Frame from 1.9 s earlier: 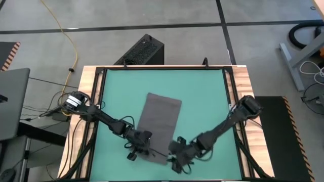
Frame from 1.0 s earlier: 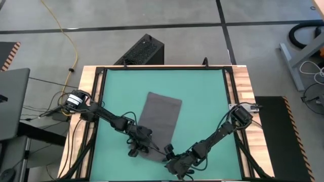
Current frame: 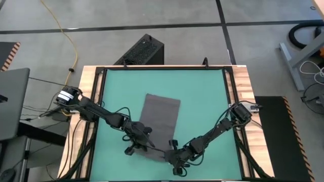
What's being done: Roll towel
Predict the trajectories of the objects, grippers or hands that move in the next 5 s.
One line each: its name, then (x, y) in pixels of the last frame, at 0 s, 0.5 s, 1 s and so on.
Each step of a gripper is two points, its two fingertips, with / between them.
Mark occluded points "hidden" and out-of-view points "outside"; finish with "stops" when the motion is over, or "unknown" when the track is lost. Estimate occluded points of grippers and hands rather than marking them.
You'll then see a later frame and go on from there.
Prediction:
grey towel: (157, 128) (157, 131) (156, 132) (156, 133) (149, 133) (147, 133) (145, 133) (142, 131) (139, 128) stops
robot's left gripper: (147, 152)/(147, 152) (142, 151)/(142, 151) (140, 152)/(140, 152) (139, 154)/(139, 154) (135, 156)/(135, 156) (139, 145)/(139, 145) (134, 154)/(134, 154) (132, 155)/(132, 155) (139, 151)/(139, 151) (140, 151)/(138, 155) (135, 152)/(134, 159)
robot's right gripper: (167, 162)/(167, 161) (167, 166)/(167, 165) (165, 166)/(165, 165) (167, 166)/(168, 165) (168, 157)/(169, 156) (164, 152)/(165, 151) (161, 155)/(162, 154) (161, 148)/(162, 147) (161, 144)/(162, 143) stops

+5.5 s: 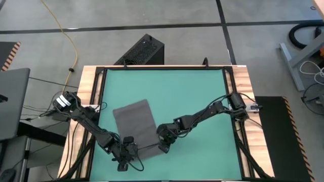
robot's right gripper: (161, 148)/(162, 146) (160, 144)/(161, 140) (143, 115)/(143, 114) (158, 116)/(158, 116) (153, 122)/(153, 121) (152, 137)/(153, 135) (156, 137)/(156, 135) (154, 142)/(154, 140) (155, 144)/(155, 143) (159, 142)/(160, 140) (159, 142)/(159, 140)

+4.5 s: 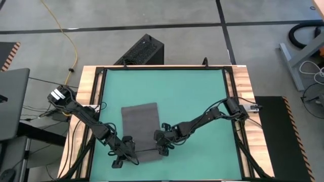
grey towel: (142, 133) (141, 133) (138, 133) (138, 134) (137, 134) (136, 133) stops
robot's left gripper: (130, 160)/(130, 161) (130, 160)/(130, 161) (128, 160)/(127, 160) (128, 160)/(128, 161) (128, 160)/(128, 161) (128, 161)/(128, 162) (126, 157)/(125, 160) (120, 150)/(119, 154) (143, 152)/(142, 155) (143, 151)/(143, 152) (142, 150)/(142, 150)
robot's right gripper: (159, 142)/(160, 140) (159, 142)/(159, 140) (156, 149)/(155, 147) (156, 162)/(153, 152) (155, 161)/(153, 151) (155, 160)/(155, 159) (156, 152)/(156, 151) (156, 151)/(156, 149) (156, 150)/(156, 149) (154, 150)/(155, 147) (160, 149)/(161, 143)

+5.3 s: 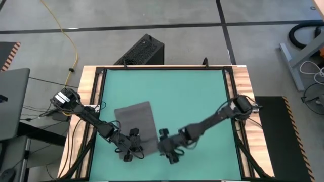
grey towel: (136, 131) (137, 132) (137, 132) (138, 133) (141, 131) (140, 131) (139, 132) (138, 132) (138, 132) (134, 134) (135, 139)
robot's left gripper: (142, 150)/(142, 150) (142, 150)/(142, 150) (139, 148)/(139, 148) (141, 148)/(141, 148) (142, 148)/(142, 148) (142, 149)/(142, 149) (141, 150)/(141, 150) (140, 150)/(140, 150) (140, 150)/(140, 150) (138, 152)/(138, 152) (137, 144)/(137, 144)
robot's right gripper: (160, 154)/(158, 146) (156, 152)/(154, 144) (157, 149)/(156, 144) (159, 152)/(158, 151) (160, 146)/(160, 145) (158, 145)/(159, 144) (159, 144)/(159, 139) (162, 156)/(158, 150) (159, 153)/(156, 147) (156, 149)/(153, 142) (156, 146)/(155, 146)

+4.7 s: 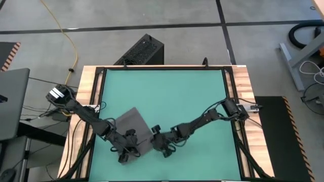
grey towel: (131, 135) (138, 142) (141, 143) (140, 138) (139, 136) (137, 137) (137, 137) (135, 138) stops
robot's left gripper: (138, 153)/(138, 153) (138, 141)/(138, 141) (144, 139)/(144, 139) (149, 141)/(149, 141) (144, 144)/(144, 144) (140, 145)/(140, 145) (139, 146)/(139, 146) (138, 146)/(138, 146) stops
robot's right gripper: (155, 146)/(152, 140) (161, 152)/(160, 151) (162, 154)/(162, 154) (156, 144)/(157, 144) (155, 143)/(156, 142) (151, 138)/(151, 136) (141, 124)/(141, 121) (148, 118)/(148, 117) (150, 121)/(150, 120) (152, 134)/(152, 131) (154, 151)/(152, 146)

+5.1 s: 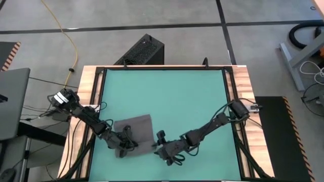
robot's left gripper: (136, 145)/(136, 145) (135, 146)/(135, 146) (133, 139)/(133, 139) (137, 137)/(137, 137) (132, 143)/(132, 143) (132, 143)/(132, 143) (132, 143)/(132, 143) (131, 144)/(131, 144) (130, 143)/(130, 143) (130, 142)/(130, 142) (129, 146)/(129, 146)
robot's right gripper: (153, 152)/(151, 146) (152, 151)/(150, 143) (152, 150)/(151, 148) (151, 145)/(151, 144) (149, 141)/(150, 140) (153, 141)/(154, 139) (141, 125)/(141, 121) (143, 121)/(143, 119) (148, 120)/(149, 119) (151, 121)/(151, 120) (150, 118)/(150, 118)

